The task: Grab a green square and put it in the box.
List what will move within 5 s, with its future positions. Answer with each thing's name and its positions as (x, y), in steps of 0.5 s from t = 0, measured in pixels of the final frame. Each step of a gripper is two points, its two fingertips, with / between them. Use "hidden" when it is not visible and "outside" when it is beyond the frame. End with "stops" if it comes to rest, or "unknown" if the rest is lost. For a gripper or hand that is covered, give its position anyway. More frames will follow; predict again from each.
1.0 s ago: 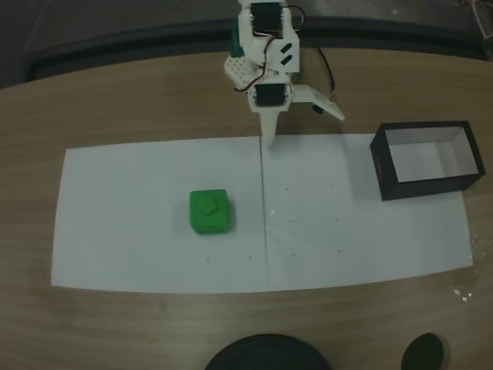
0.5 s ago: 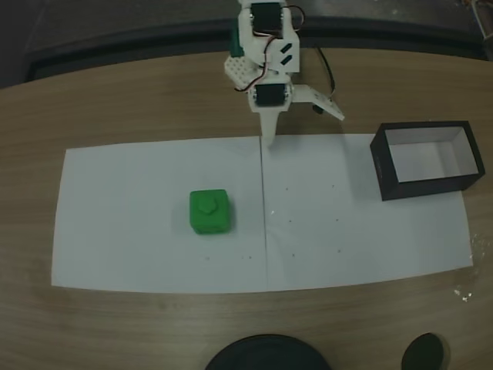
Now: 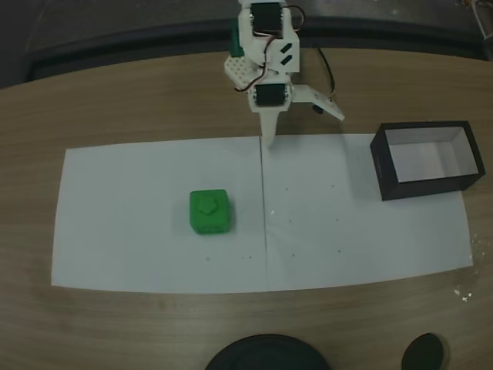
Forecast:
green cube block: (210, 211) (210, 211) (210, 211) (210, 211) (210, 211) (210, 211) (210, 211) (210, 209) (211, 207) (212, 205) (335, 170)
white robot gripper: (268, 146)/(268, 139) (268, 146)/(268, 139) (268, 146)/(268, 139) (268, 146)/(268, 139) (268, 146)/(268, 139) (268, 146)/(268, 139) (236, 147)/(238, 144) (222, 169)/(227, 158) (215, 196)/(222, 175) (207, 224)/(216, 192) (348, 187)/(329, 160)

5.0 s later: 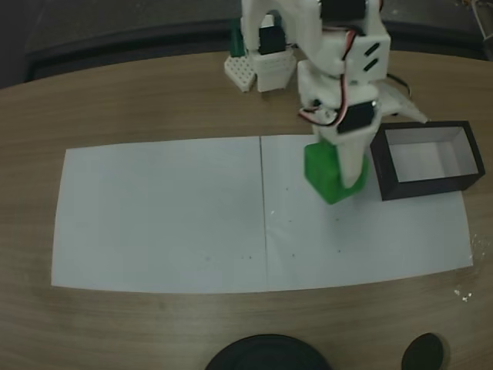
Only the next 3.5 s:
green cube block: (335, 170) (435, 124) (450, 125) (451, 129) (448, 148) (444, 160) (441, 162) (439, 163)
white robot gripper: (348, 187)/(329, 160) (458, 133)/(421, 116) (468, 130)/(439, 120) (468, 134)/(440, 125) (466, 136)/(438, 126) (428, 76)/(412, 74) outside (280, 95)/(280, 90)

